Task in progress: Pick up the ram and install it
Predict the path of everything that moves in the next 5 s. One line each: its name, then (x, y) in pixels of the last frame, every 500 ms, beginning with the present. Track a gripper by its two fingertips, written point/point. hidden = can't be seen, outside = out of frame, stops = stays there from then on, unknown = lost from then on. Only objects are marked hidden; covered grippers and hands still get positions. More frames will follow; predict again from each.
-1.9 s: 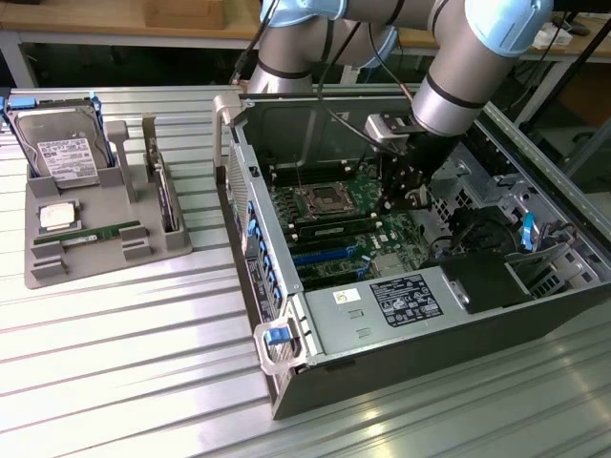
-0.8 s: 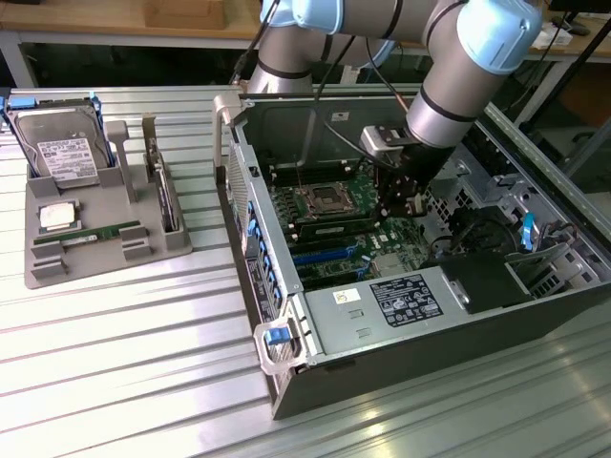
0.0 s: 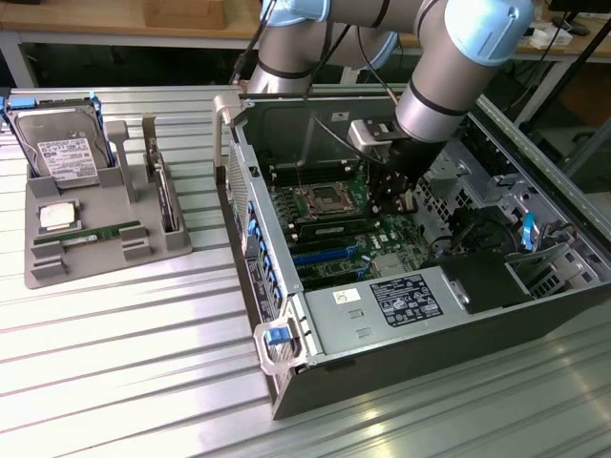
gripper: (365, 214)/(365, 214) (339, 218)/(339, 218) (318, 221)/(318, 221) (311, 227)/(311, 227) (315, 218)/(315, 218) (342, 214)/(342, 214) (361, 211)/(361, 211) (385, 207)/(385, 207) (398, 196)/(398, 196) stops

